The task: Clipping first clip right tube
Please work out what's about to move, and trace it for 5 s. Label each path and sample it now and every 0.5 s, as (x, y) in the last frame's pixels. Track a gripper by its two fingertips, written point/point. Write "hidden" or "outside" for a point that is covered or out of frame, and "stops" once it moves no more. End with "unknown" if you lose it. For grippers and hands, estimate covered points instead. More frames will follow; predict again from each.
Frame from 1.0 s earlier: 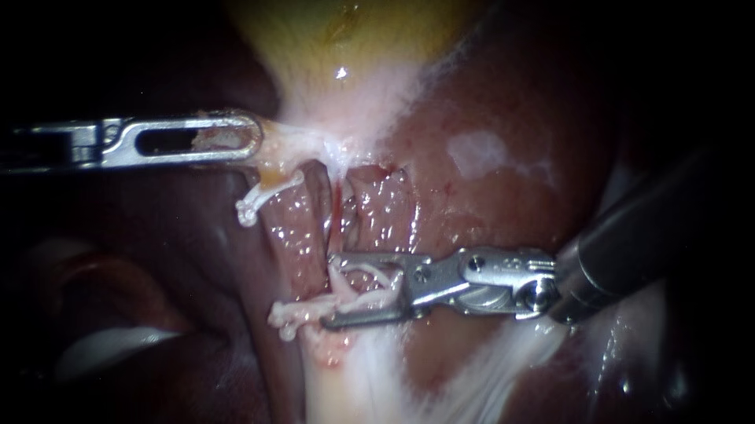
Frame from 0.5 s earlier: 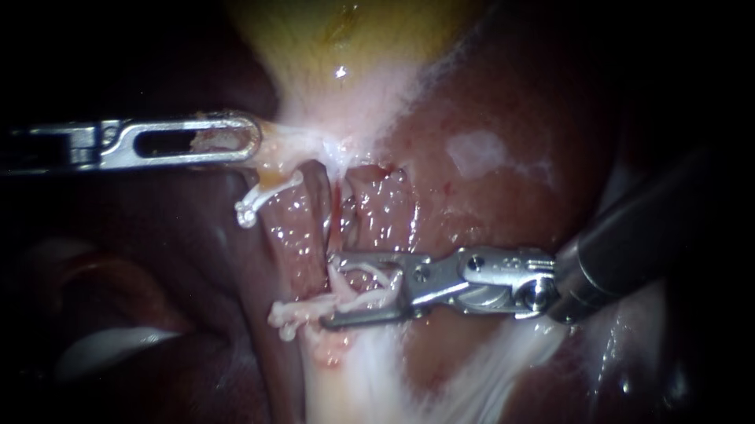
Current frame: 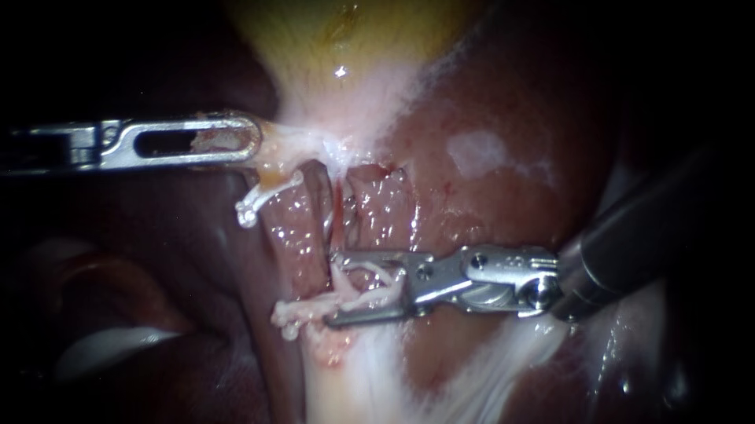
white plastic clip: (369, 285) (386, 273) (386, 265) (385, 259) (379, 259) (373, 256) (368, 255) (363, 253) (357, 254) (354, 259) (350, 271)
thin pink tube (cystic artery): (339, 233) (352, 227) (349, 225) (346, 224) (341, 224) (337, 222) (333, 221) (330, 220) (326, 220) (324, 223) (324, 226)
right gripper: (333, 258)/(324, 322) (349, 245)/(344, 309) (350, 239)/(347, 301) (351, 234)/(348, 295) (346, 233)/(342, 294) (340, 231)/(335, 294) (336, 229)/(330, 289) (333, 228)/(327, 286) (329, 229)/(323, 288) (325, 236)/(318, 296) (317, 249)/(315, 308)

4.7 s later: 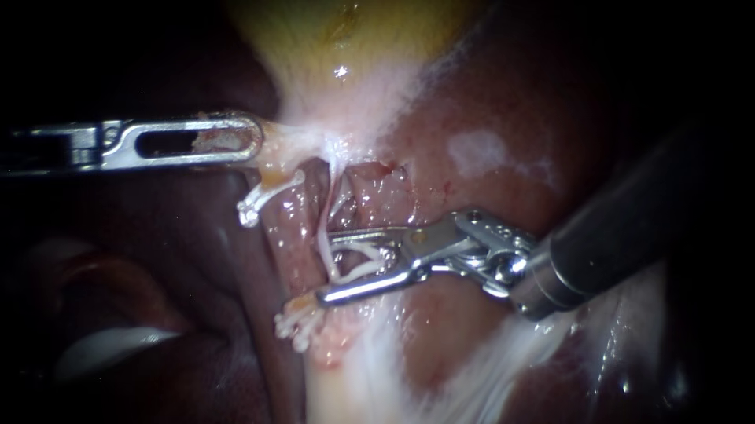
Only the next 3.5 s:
white plastic clip: (353, 261) (349, 278) (344, 294) (334, 311) (331, 302) (328, 290) (328, 285) (330, 283)
thin pink tube (cystic artery): (323, 224) (324, 228) (326, 231) (333, 234) (336, 233) stops
right gripper: (323, 239)/(316, 299) (313, 256)/(314, 314) (302, 274)/(309, 330) (284, 294)/(298, 346) (285, 284)/(297, 333) (285, 280)/(292, 314) (284, 283)/(286, 296) (288, 281)/(289, 293)

